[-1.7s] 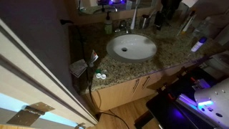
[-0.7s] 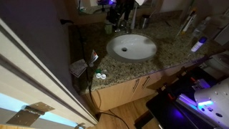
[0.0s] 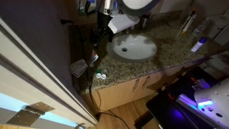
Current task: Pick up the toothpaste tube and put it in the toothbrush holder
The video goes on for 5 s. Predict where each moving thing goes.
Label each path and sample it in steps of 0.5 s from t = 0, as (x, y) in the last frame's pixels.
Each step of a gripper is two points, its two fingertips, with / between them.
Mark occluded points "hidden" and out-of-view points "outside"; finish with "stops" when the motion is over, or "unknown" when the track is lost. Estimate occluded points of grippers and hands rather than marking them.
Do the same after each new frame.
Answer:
black robot gripper: (96, 48)/(110, 42) (92, 46)/(108, 41) (89, 44)/(105, 41) (90, 51)/(105, 47) (93, 58)/(106, 53) (97, 60)/(107, 54) (103, 62)/(113, 56) (107, 64)/(118, 58) (106, 66)/(115, 60) (101, 61)/(106, 57) (96, 56)/(98, 52)

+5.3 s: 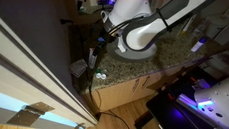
white and red toothpaste tube: (92, 58) (93, 58) (93, 58) (93, 56) (94, 54) (97, 42) (105, 16) (128, 11) (137, 10) (148, 8) (150, 7)
black robot gripper: (94, 56)/(96, 52) (90, 55)/(93, 51) (89, 54)/(91, 50) (91, 55)/(92, 51) (93, 55)/(93, 51) (98, 43)/(97, 40) (107, 17)/(105, 15) (130, 12)/(128, 10) (138, 10)/(136, 8) (149, 8)/(147, 6) (151, 6)/(149, 4)

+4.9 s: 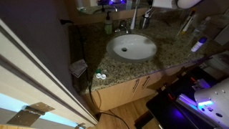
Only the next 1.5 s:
white and red toothpaste tube: (150, 8) (148, 8) (146, 12) (145, 15)
black robot gripper: (151, 6)/(149, 5) (150, 6)/(147, 5) (147, 11)/(145, 10) (146, 14)/(144, 13)

